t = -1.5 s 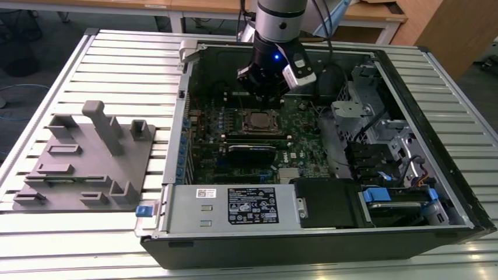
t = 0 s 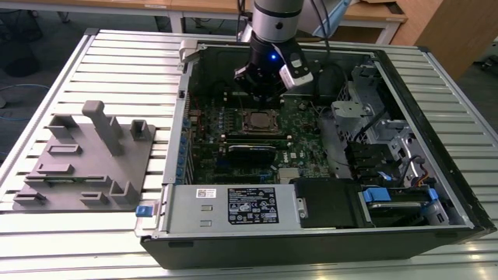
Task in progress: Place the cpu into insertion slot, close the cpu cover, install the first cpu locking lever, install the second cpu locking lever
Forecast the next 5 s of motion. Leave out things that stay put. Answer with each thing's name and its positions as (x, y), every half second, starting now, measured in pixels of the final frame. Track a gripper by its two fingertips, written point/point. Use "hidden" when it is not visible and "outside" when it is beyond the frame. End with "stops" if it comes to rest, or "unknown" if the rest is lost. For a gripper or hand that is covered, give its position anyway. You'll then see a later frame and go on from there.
gripper: (261, 113)/(261, 113) (259, 113)/(259, 113) (258, 113)/(258, 113) (257, 113)/(257, 113) (252, 114)/(252, 114) (247, 114)/(247, 114) stops

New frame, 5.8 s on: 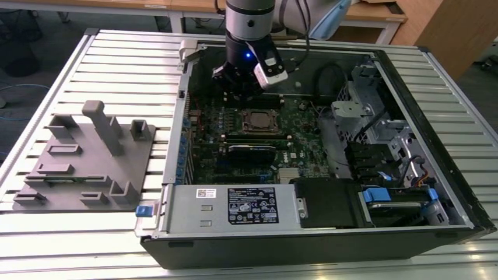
gripper: (244, 113)/(243, 113) (244, 113)/(243, 113) (243, 113)/(243, 113) (240, 113)/(240, 113) (239, 113)/(239, 113) (239, 111)/(239, 111) (238, 109)/(238, 109) stops

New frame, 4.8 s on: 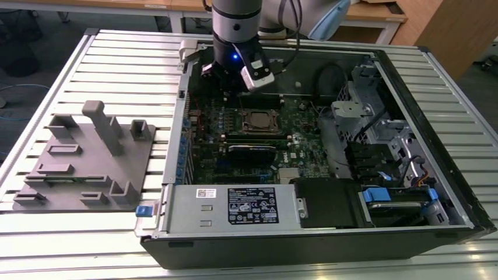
metal cpu locking lever: (240, 102) (240, 102) (240, 102) (241, 102) (241, 101) (242, 101) (250, 101) (254, 102) stops
gripper: (234, 108)/(234, 108) (234, 106)/(234, 106) (234, 103)/(234, 103) (234, 100)/(234, 100) (234, 100)/(234, 100) (238, 100)/(238, 100) (245, 100)/(244, 100) (248, 100)/(248, 100) stops

